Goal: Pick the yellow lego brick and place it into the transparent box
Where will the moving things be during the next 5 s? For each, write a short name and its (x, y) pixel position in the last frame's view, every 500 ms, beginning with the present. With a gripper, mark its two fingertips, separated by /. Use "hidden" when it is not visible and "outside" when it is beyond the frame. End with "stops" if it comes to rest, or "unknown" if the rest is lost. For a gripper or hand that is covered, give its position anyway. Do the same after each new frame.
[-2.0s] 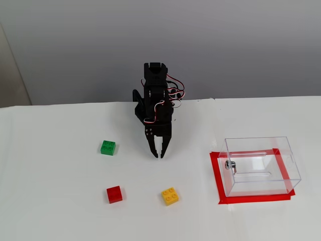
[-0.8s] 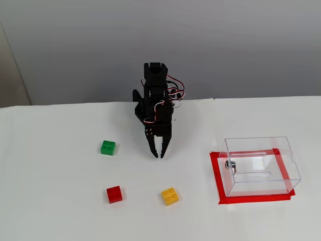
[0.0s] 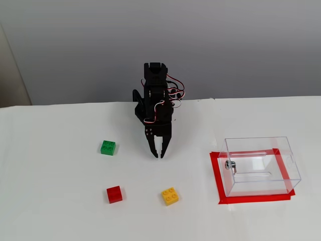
black robot gripper: (157, 158)/(162, 158) (157, 158)/(162, 158) (157, 158)/(162, 158) (157, 158)/(162, 158) (157, 155)/(162, 155) (160, 150)/(165, 150) (162, 148)/(167, 148) (147, 158)/(165, 158) (141, 173)/(161, 171) (134, 182)/(161, 179) (133, 189)/(164, 186)

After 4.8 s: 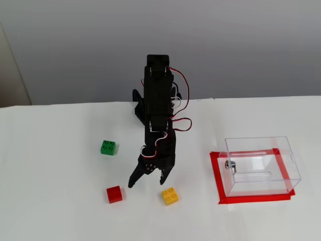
yellow lego brick: (170, 196) (170, 196) (170, 196) (170, 196) (170, 196) (170, 196) (170, 196) (171, 196) (174, 196) (182, 188) (199, 170)
black robot gripper: (130, 187)/(161, 184) (137, 193)/(167, 188) (143, 198)/(173, 191) (149, 202)/(178, 194) (149, 203)/(178, 194) (150, 203)/(178, 194) (153, 203)/(178, 194) (159, 201)/(179, 194) (165, 200)/(180, 193) (174, 193)/(189, 184) (190, 176)/(204, 166)

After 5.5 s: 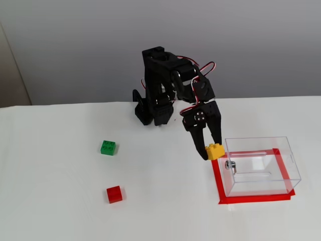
yellow lego brick: (215, 152) (240, 135) (262, 133) (275, 141) (278, 144) (273, 155) (263, 175) stops
black robot gripper: (206, 160)/(220, 148) (234, 144)/(242, 131) (258, 143)/(262, 129) (272, 150)/(274, 136) (275, 154)/(277, 140) (273, 157)/(277, 141) (269, 161)/(278, 142) (270, 157)/(276, 142) (242, 151)/(247, 145) (200, 148)/(206, 145) (178, 147)/(183, 146)

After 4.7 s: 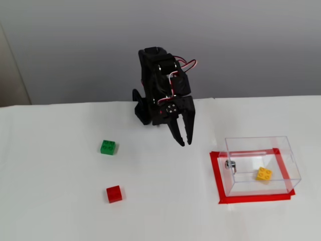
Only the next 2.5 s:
black robot gripper: (184, 146)/(190, 144) (175, 148)/(178, 147) (171, 155)/(174, 155) (170, 158)/(173, 158) stops

